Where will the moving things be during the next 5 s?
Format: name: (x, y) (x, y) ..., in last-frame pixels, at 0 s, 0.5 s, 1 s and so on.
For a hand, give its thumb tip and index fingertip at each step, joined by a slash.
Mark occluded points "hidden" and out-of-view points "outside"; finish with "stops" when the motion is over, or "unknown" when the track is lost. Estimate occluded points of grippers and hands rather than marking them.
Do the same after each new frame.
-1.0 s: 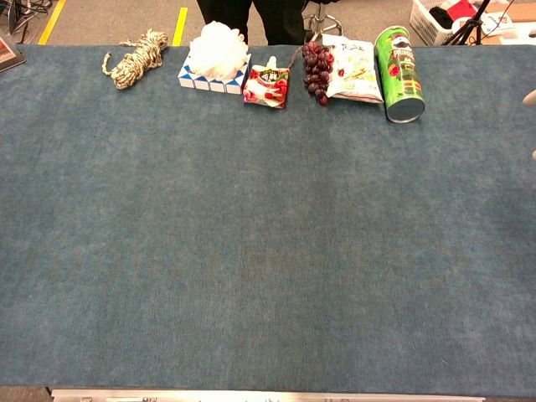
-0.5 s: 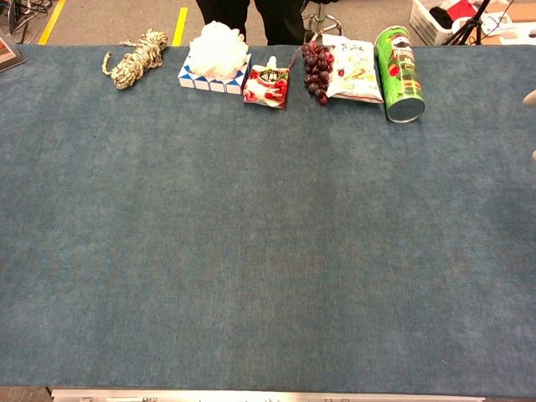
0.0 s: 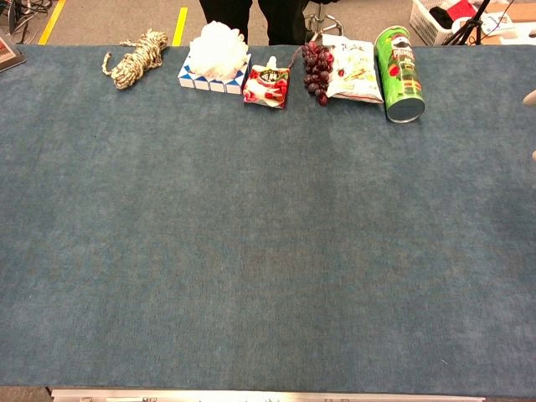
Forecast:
left robot hand: outside outside outside outside outside outside (0, 190)/(10, 159) (0, 236)/(23, 218) (0, 260)/(19, 249) (0, 263)/(28, 252) (0, 257)/(30, 249)
right robot hand: (533, 155)/(524, 101) (528, 158)/(518, 106) (534, 157)/(519, 104) (534, 143)/(520, 94) (534, 143)/(506, 103) (529, 173)/(462, 154) (507, 236)/(421, 245) (523, 293)/(438, 328) (534, 308)/(454, 353) (534, 304)/(456, 349) (520, 301)/(444, 340)

